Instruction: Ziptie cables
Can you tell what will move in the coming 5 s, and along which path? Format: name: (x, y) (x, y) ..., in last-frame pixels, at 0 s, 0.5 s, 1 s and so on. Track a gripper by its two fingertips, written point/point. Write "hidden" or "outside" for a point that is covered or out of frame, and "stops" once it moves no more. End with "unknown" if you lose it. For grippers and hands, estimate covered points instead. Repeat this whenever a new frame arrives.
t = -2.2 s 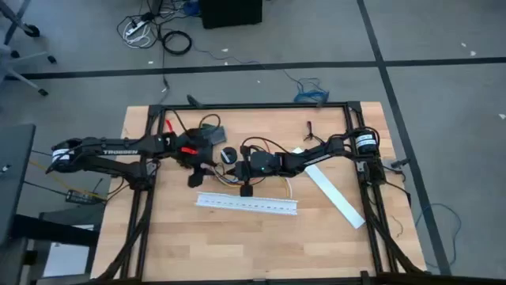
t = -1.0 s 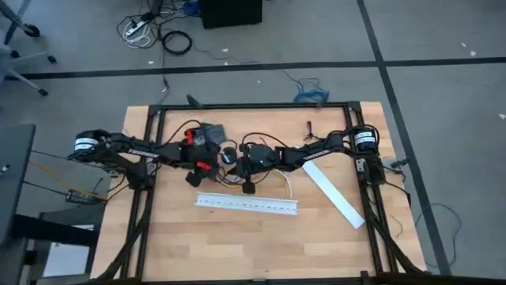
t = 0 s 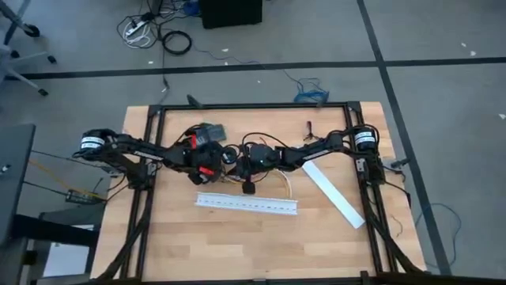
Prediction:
multicolored cable bundle: (251, 173) (254, 169) (258, 138) (253, 107) (253, 98) (252, 92) (252, 93) (252, 93) (254, 101) (255, 124) (253, 150)
long black zip tie: (230, 175) (234, 169) (252, 132) (264, 118) (271, 117) (270, 102) (272, 105) (274, 108) (280, 116) (285, 134) (276, 155)
left gripper: (220, 172)/(219, 174) (223, 166)/(222, 169) (234, 124)/(234, 126) (233, 93)/(233, 95) (228, 86)/(228, 88) (226, 83)/(226, 85) (225, 83)/(225, 85) (224, 83)/(224, 85) (223, 90)/(223, 93) (219, 116)/(219, 119) (212, 151)/(212, 154)
right gripper: (226, 172)/(226, 174) (229, 165)/(229, 168) (261, 125)/(261, 128) (273, 115)/(273, 117) (287, 102)/(289, 105) (293, 102)/(295, 106) (292, 104)/(294, 108) (291, 106)/(293, 109) (294, 112)/(296, 115) (295, 128)/(296, 130) (283, 148)/(284, 151)

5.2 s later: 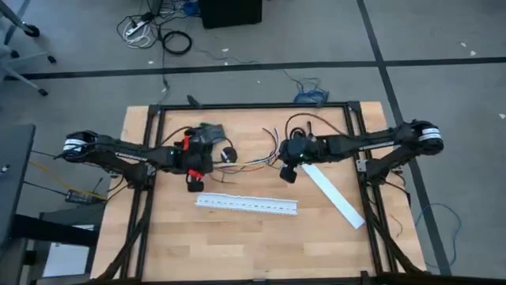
multicolored cable bundle: (252, 160) (250, 164) (247, 167) stops
left gripper: (210, 165)/(210, 168) (208, 171)/(208, 174) (209, 171)/(206, 178) (225, 167)/(223, 177) (245, 162)/(244, 175) (252, 164)/(251, 177) (257, 164)/(256, 177) (258, 164)/(258, 176) (259, 163)/(260, 175) (261, 162)/(262, 174) (264, 160)/(265, 171)
right gripper: (278, 157)/(279, 159) (272, 158)/(273, 161) (271, 159)/(272, 161) (271, 159)/(272, 162) (270, 160)/(271, 162) stops

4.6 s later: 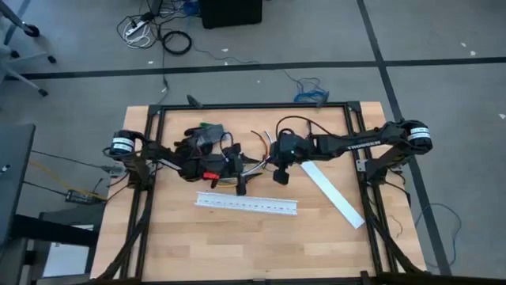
long black zip tie: (268, 165) (268, 165) (268, 165) (268, 165) (268, 165) (268, 165) (268, 164) (268, 162) (267, 159) (267, 154) (266, 149)
left gripper: (262, 162)/(263, 173) (265, 159)/(266, 171) (265, 158)/(266, 168) (266, 158)/(266, 166) stops
right gripper: (266, 160)/(267, 162) (266, 160)/(267, 162) (266, 160)/(267, 162) (266, 160)/(267, 162) (266, 160)/(267, 162) (266, 160)/(267, 162) (267, 157)/(268, 159) (267, 152)/(268, 155) (268, 147)/(269, 149) (267, 139)/(268, 142) (267, 132)/(267, 134)

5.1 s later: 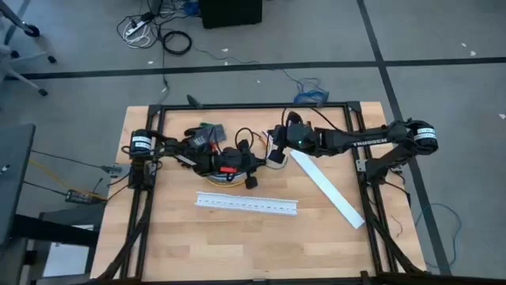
long black zip tie: (266, 148) (266, 148) (266, 145) (266, 141) (266, 139) (268, 143) (270, 147) (272, 151) (273, 155) stops
left gripper: (266, 161)/(266, 163) (266, 161)/(266, 163) (266, 159)/(266, 162) (266, 158)/(266, 161) (266, 158)/(266, 161) (266, 160)/(266, 163) (258, 162)/(256, 168) (248, 165)/(244, 173) (238, 167)/(232, 178) (223, 170)/(216, 181) (219, 174)/(211, 183)
right gripper: (267, 131)/(267, 133) (265, 131)/(265, 134) (267, 126)/(267, 128) (267, 119)/(267, 121) (267, 115)/(267, 117) (268, 120)/(268, 123) (269, 126)/(269, 128) (271, 130)/(271, 133) (272, 135)/(272, 138) (271, 139)/(271, 141) (271, 139)/(271, 142)

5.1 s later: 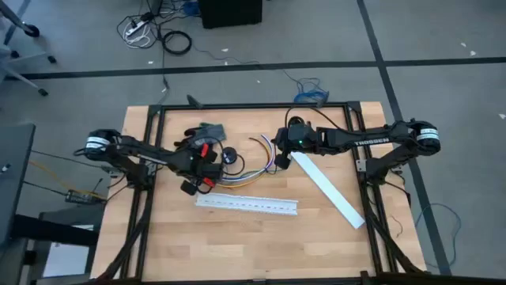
multicolored cable bundle: (249, 169) (249, 169) (249, 167) (247, 165) (245, 166) (244, 169) (243, 173) (242, 177) (239, 177) stops
long black zip tie: (274, 158) (274, 158) (273, 159) (272, 162) (268, 172) (272, 175) (277, 176) (282, 177) (275, 181) (269, 183) (268, 183)
left gripper: (219, 174)/(210, 183) (218, 178)/(215, 182) (216, 176)/(214, 179) (212, 172)/(210, 174) (207, 173)/(206, 175) (205, 177)/(203, 179) (203, 181)/(201, 183) (200, 185)/(199, 188) (197, 188)/(195, 190) stops
right gripper: (271, 139)/(271, 142) (271, 139)/(271, 142) (270, 140)/(270, 143) (265, 143)/(266, 149) (255, 137)/(254, 148) (250, 126)/(248, 137) (238, 133)/(238, 140) (227, 140)/(228, 143) (218, 153)/(221, 156) (213, 159)/(217, 163) (212, 153)/(218, 160)

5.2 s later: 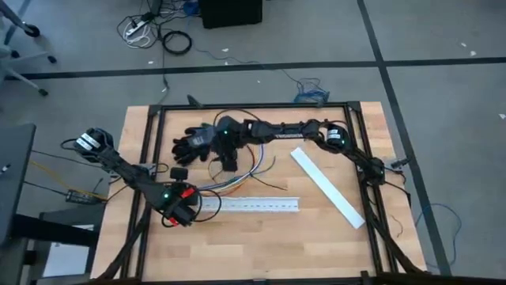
multicolored cable bundle: (238, 177) (238, 177) (238, 177) (238, 177) (238, 177) (238, 177) (238, 177) (239, 177) (241, 173) (254, 165) (258, 161)
long black zip tie: (268, 184) (269, 185) (270, 186) (270, 186) (270, 186) (270, 186) (270, 186) (274, 187) (278, 185) (298, 171) (302, 163)
looped black zip tie: (217, 170) (218, 170) (218, 169) (220, 169) (222, 169) (223, 170) (224, 172) (225, 150) (240, 132) (262, 116) (278, 128)
left gripper: (195, 189)/(193, 192) (195, 189)/(193, 192) (195, 189)/(193, 192) (195, 189)/(193, 192) (195, 189)/(193, 192) (195, 189)/(193, 192) (195, 189)/(193, 192) (195, 188)/(193, 190) (199, 176)/(198, 178) (224, 158)/(223, 161) (233, 149)/(232, 151)
right gripper: (211, 150)/(219, 159) (215, 155)/(224, 160) (217, 157)/(227, 162) (219, 159)/(226, 162) (221, 161)/(225, 162) (222, 161)/(225, 163) (223, 162)/(225, 164) (221, 143)/(223, 145) (234, 125)/(236, 127) (261, 108)/(263, 110) (282, 118)/(284, 120)

